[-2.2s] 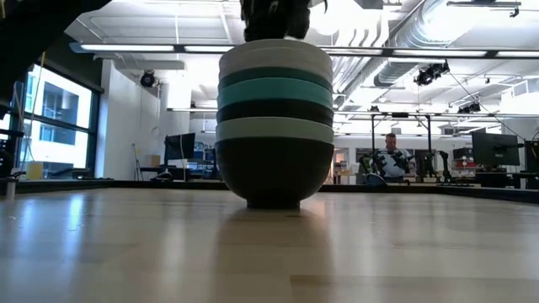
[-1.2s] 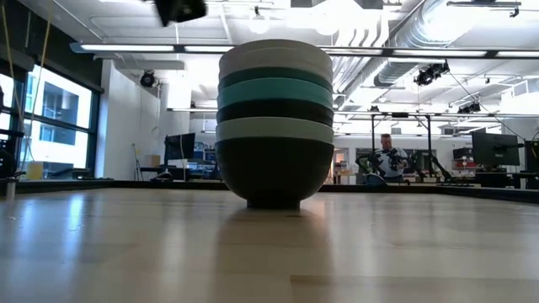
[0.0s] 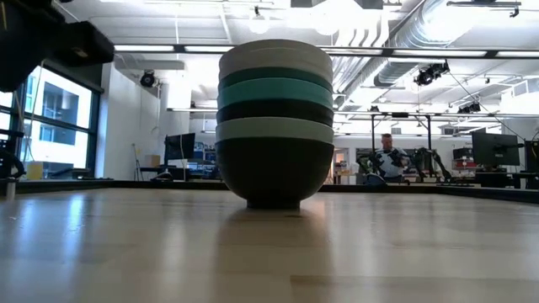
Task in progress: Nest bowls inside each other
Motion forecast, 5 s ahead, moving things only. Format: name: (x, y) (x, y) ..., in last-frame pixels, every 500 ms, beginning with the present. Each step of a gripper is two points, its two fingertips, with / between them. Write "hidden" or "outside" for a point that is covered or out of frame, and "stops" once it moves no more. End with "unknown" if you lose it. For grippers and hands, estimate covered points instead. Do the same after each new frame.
white bowl: hidden hidden hidden hidden hidden (0, 118) (80, 25) (164, 9) (219, 15) (261, 33) (273, 49)
robot's left gripper: (19, 81)/outside outside outside outside outside (17, 109)/(17, 109) (123, 45)/(123, 45) (178, 20)/(178, 20) (231, 22)/(231, 22) (263, 39)/(263, 39) (270, 55)/(270, 55)

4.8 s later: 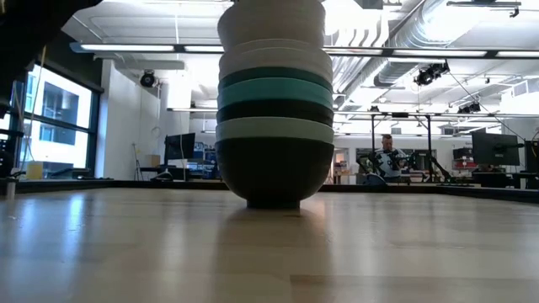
white bowl: (272, 44) (274, 56) (277, 66) (279, 64) (280, 64) (278, 69) stops
robot's left gripper: (267, 49)/(267, 49) (272, 65)/(272, 65) (271, 68)/(271, 68) (271, 68)/(271, 68) (274, 82)/(274, 82) (272, 85)/(272, 85) (271, 83)/(272, 80) (263, 41)/(264, 32) outside outside outside
robot's right gripper: outside outside outside outside outside outside outside outside outside outside/(460, 10) outside

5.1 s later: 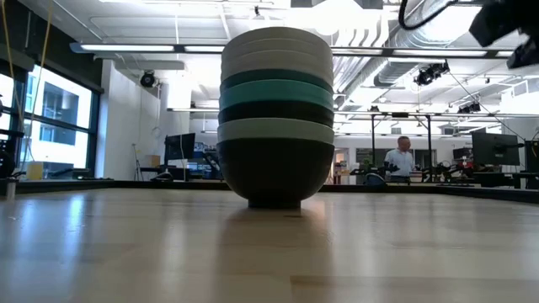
peach bowl: hidden hidden hidden hidden hidden hidden hidden hidden (532, 146) (499, 75) (465, 5)
robot's right gripper: outside outside outside outside outside outside outside outside outside outside (502, 22)/(502, 22)

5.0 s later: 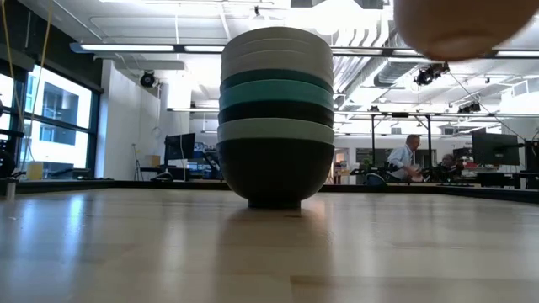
white bowl: (277, 72) (277, 72) (277, 72) (277, 72) (277, 72) (278, 69) (279, 65) (279, 62) stops
peach bowl: (465, 5) (396, 3) (327, 1) (294, 11) (287, 30) (283, 42) (280, 49) (279, 45) (278, 47) stops
robot's right gripper: (502, 22)/(502, 22) outside outside (334, 26)/(334, 26) (325, 47)/(325, 47) (319, 58)/(319, 58) (322, 60)/(322, 60) (322, 57)/(322, 57) (321, 63)/(321, 63) (318, 61)/(324, 65) (311, 39)/(323, 48)

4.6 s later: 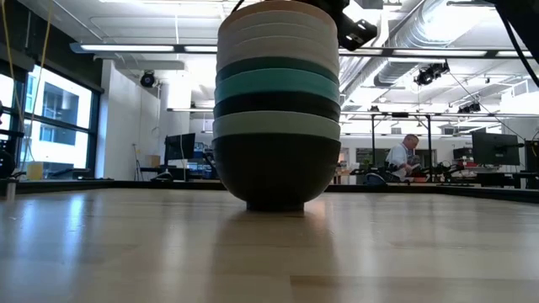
robot's left gripper: outside outside outside outside outside outside outside outside outside (137, 3)/outside outside
robot's right gripper: (316, 60)/(326, 65) (304, 19)/(314, 30) outside outside outside outside outside outside outside outside outside

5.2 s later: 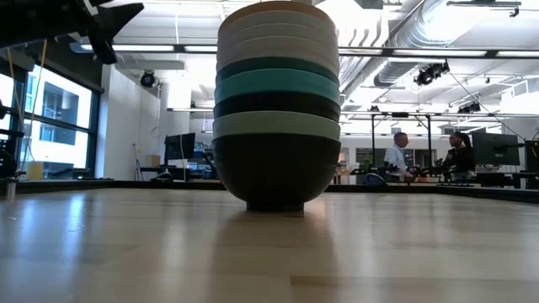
robot's left gripper: outside outside outside (116, 3)/outside (123, 20)/(108, 9) (125, 54)/(112, 46) (124, 75)/(111, 69) (131, 79)/(123, 72) (127, 73)/(116, 66) stops

